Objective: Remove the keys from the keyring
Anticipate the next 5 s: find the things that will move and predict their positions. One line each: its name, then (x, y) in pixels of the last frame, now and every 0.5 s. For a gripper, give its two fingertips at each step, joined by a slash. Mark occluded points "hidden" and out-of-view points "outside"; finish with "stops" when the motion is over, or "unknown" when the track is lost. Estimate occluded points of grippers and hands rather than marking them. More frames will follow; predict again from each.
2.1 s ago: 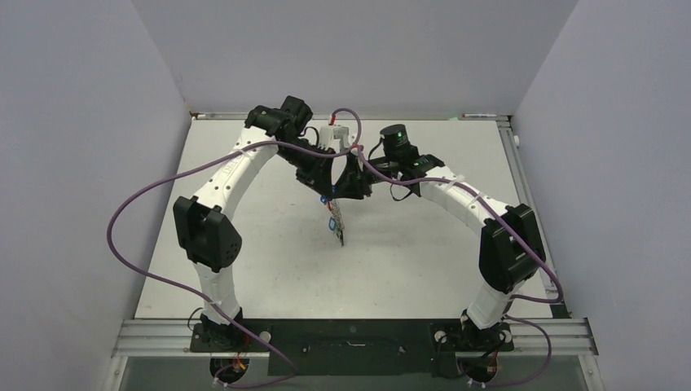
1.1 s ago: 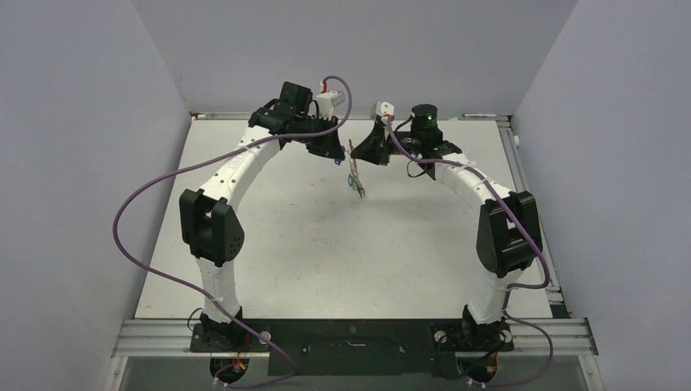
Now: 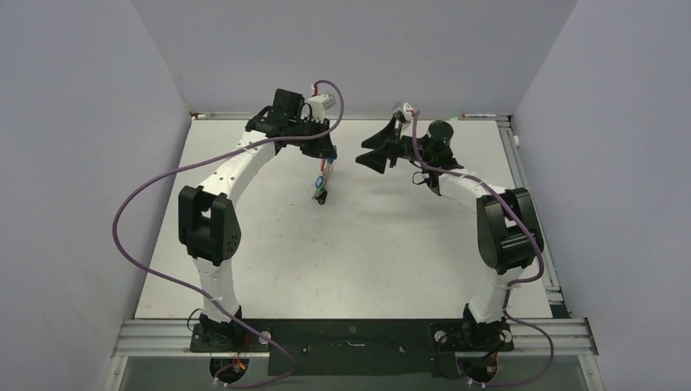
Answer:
large metal keyring with red handle and keys: (324, 178) (345, 181) (341, 187) (348, 191) (344, 193) (346, 186) (345, 186) (340, 187) (341, 188) (346, 187) (348, 180)
key with blue tag: (329, 161) (334, 167) (338, 171) (339, 176) (341, 176) (339, 170) stops
robot's left gripper: (335, 156)/(337, 156) (339, 163)/(340, 164) (343, 166)/(344, 166) (346, 178)/(347, 178) (347, 172)/(347, 170) (345, 165)/(345, 164) stops
robot's right gripper: (356, 159)/(361, 144) (352, 178)/(355, 162) (348, 180)/(350, 167) (348, 175)/(351, 162) (347, 178)/(349, 164) (345, 178)/(346, 165) (345, 175)/(347, 162) (345, 172)/(347, 158) (346, 172)/(347, 159) (344, 167)/(344, 164) (347, 159)/(347, 157)

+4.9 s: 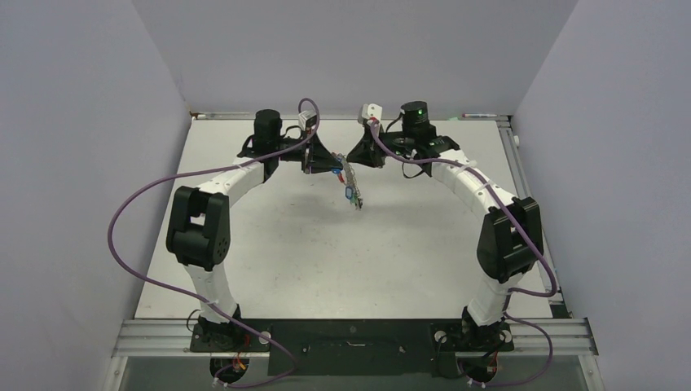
large metal keyring with red handle and keys: (349, 180) (347, 173) (355, 166) (354, 166) (355, 173) (351, 178) (341, 198) (328, 213) (327, 214) (332, 213) (344, 214)
key with blue tag: (336, 172) (336, 174) (320, 179) (293, 190) (284, 198) stops
robot's left gripper: (343, 167)/(343, 166) (342, 170)/(343, 168) (338, 175)/(339, 174) (294, 186)/(296, 186) (280, 197)/(284, 197) (276, 190)/(295, 189) (297, 165)/(319, 159) (313, 190)/(333, 186) (317, 204)/(329, 201) (323, 203)/(324, 202) (337, 201)/(338, 202)
robot's right gripper: (347, 159)/(347, 157) (351, 151)/(351, 150) (355, 144)/(355, 143) (357, 146)/(357, 144) (357, 148)/(357, 147) (353, 158)/(354, 157) (339, 184)/(339, 183) (326, 198)/(326, 196) (319, 208)/(319, 206) (326, 209)/(327, 196) (377, 161)/(385, 147)

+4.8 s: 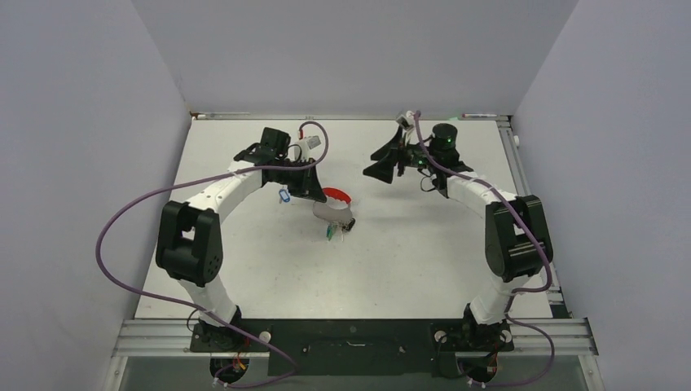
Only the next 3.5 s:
large metal keyring with red handle and keys: (335, 210) (363, 223) (349, 209) (343, 194) stops
robot's left gripper: (326, 200)/(327, 200) (354, 213)/(355, 214) (339, 200)/(340, 200) (332, 185)/(333, 185) (321, 174)/(329, 174) (298, 153)/(319, 158) (236, 120)/(262, 123) (207, 163)/(235, 160)
robot's right gripper: (363, 171)/(370, 157) (407, 146)/(416, 136) (408, 146)/(415, 136) (408, 146)/(415, 135) (408, 146)/(414, 135) (406, 149)/(414, 139) (403, 147)/(422, 134) (439, 156)/(462, 151)

